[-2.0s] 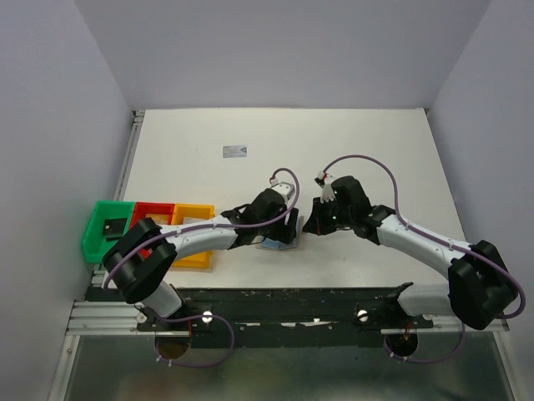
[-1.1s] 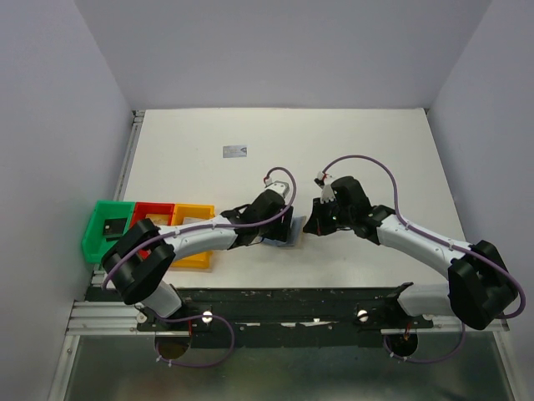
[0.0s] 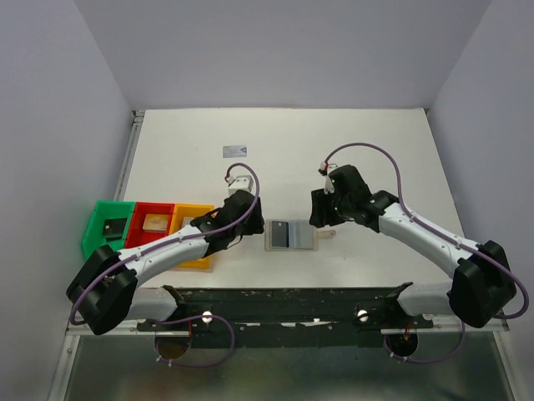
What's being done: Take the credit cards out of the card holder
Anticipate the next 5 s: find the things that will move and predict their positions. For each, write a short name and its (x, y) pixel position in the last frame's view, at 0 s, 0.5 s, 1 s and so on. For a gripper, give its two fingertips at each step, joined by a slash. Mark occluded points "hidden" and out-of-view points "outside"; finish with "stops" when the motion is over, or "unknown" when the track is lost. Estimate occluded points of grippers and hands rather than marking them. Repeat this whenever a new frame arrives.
robot's left gripper: (249, 221)/(263, 221) (276, 221)/(277, 221) (274, 227)/(274, 227) stops
robot's right gripper: (311, 221)/(324, 218) (294, 221)/(297, 221) (286, 230)/(288, 230) (285, 232)/(289, 233) (285, 233)/(289, 233) (287, 232)/(287, 232) (287, 231)/(287, 231) (284, 231)/(285, 232) stops

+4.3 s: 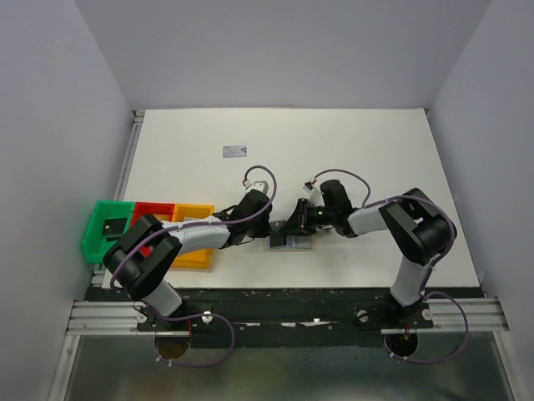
black credit card: (278, 234) (280, 233) (283, 232) (286, 231) (289, 230) (292, 230) (302, 225) (316, 215) (304, 225) (302, 232) (301, 240)
robot's left gripper: (272, 230)/(272, 230) (272, 229)/(272, 229) (272, 229)/(272, 229) (272, 229)/(272, 229) (272, 229)/(272, 229) (272, 229)/(272, 229) (270, 229)/(270, 229) (267, 213)/(286, 214) (276, 201)/(286, 210) (287, 220)/(288, 230) (291, 228)/(290, 233)
robot's right gripper: (279, 232)/(281, 233) (278, 233)/(280, 234) (283, 229)/(284, 230) (287, 228)/(288, 228) (289, 229)/(290, 230) (292, 229)/(292, 229) (305, 226)/(305, 226) (319, 215)/(319, 215) (307, 224)/(307, 224) (303, 238)/(303, 238) (302, 241)/(302, 241)

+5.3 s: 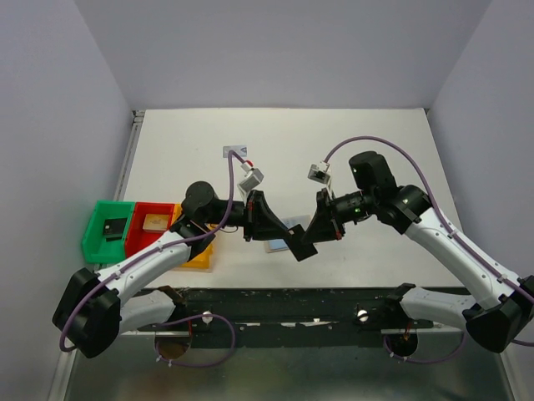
black credit card: (300, 243) (277, 172) (272, 148) (269, 150) stops
robot's left gripper: (292, 235)/(292, 235) (269, 168)/(269, 168) (267, 143)/(267, 143) (263, 145)/(263, 145) (258, 151)/(262, 147) (238, 145)/(249, 136) (238, 185)/(255, 174) (256, 205)/(272, 202) (262, 218)/(276, 218) (279, 221)/(291, 223) (290, 226)/(302, 229)
robot's right gripper: (302, 241)/(302, 241) (318, 215)/(328, 208) (311, 222)/(321, 217) (309, 220)/(319, 216) (308, 221)/(318, 217) (317, 211)/(337, 209) (319, 219)/(335, 220) (317, 226)/(325, 227) (319, 226)/(319, 226) (310, 221)/(310, 221) (307, 222)/(307, 222)

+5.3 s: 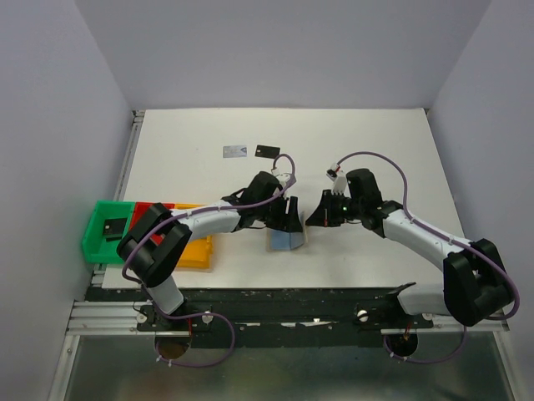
robot's left gripper: (290, 226)/(302, 229) (280, 226)/(292, 229) (275, 215)/(289, 217) (291, 220)/(304, 224) (288, 224)/(301, 228) (287, 225)/(300, 228) (290, 224)/(303, 228) (290, 225)/(302, 229) (285, 223)/(298, 227) (284, 225)/(298, 230) (289, 226)/(303, 232)

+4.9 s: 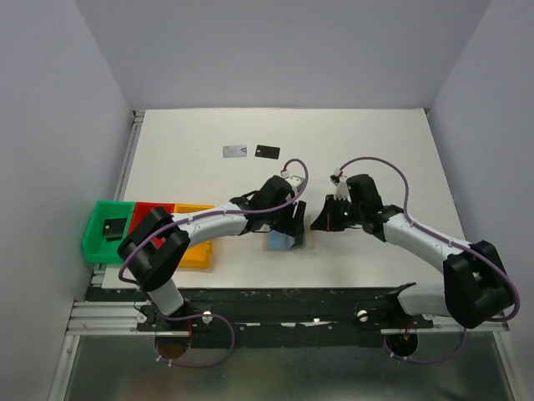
robot's left gripper: (289, 226)/(303, 232) (284, 227)/(299, 233) (268, 229)/(283, 233) (258, 229)/(273, 232) (286, 223)/(300, 229) (288, 230)/(302, 237) (288, 231)/(303, 238) (290, 232)/(303, 238) (279, 232)/(293, 238) (283, 225)/(299, 233) (289, 228)/(304, 236)

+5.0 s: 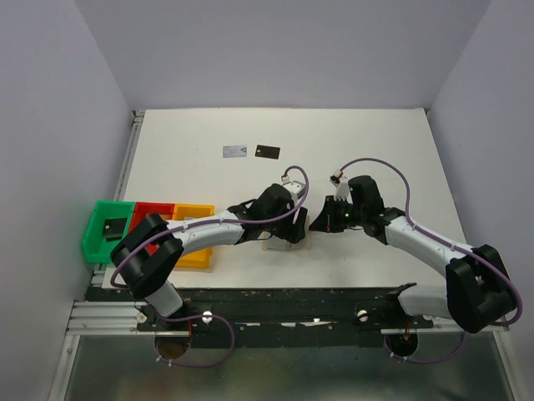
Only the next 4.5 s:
beige card holder: (286, 234) (286, 234) (286, 233) (287, 230) (291, 225) (293, 226) (296, 230) (298, 231) stops
robot's left gripper: (289, 228)/(305, 236) (288, 231)/(303, 238) (288, 233)/(302, 240) (281, 230)/(296, 235) (276, 226)/(291, 231) (269, 218)/(285, 221) (254, 225)/(269, 226) (254, 219)/(270, 221) (266, 218)/(278, 219) (283, 221)/(285, 221)
robot's right gripper: (311, 227)/(311, 227) (311, 227)/(311, 227) (311, 227)/(311, 227) (311, 228)/(311, 228) (311, 228)/(311, 228) (312, 229)/(312, 229) (321, 236)/(321, 236) (327, 228)/(327, 228) (314, 212)/(320, 212) (298, 225)/(301, 225)

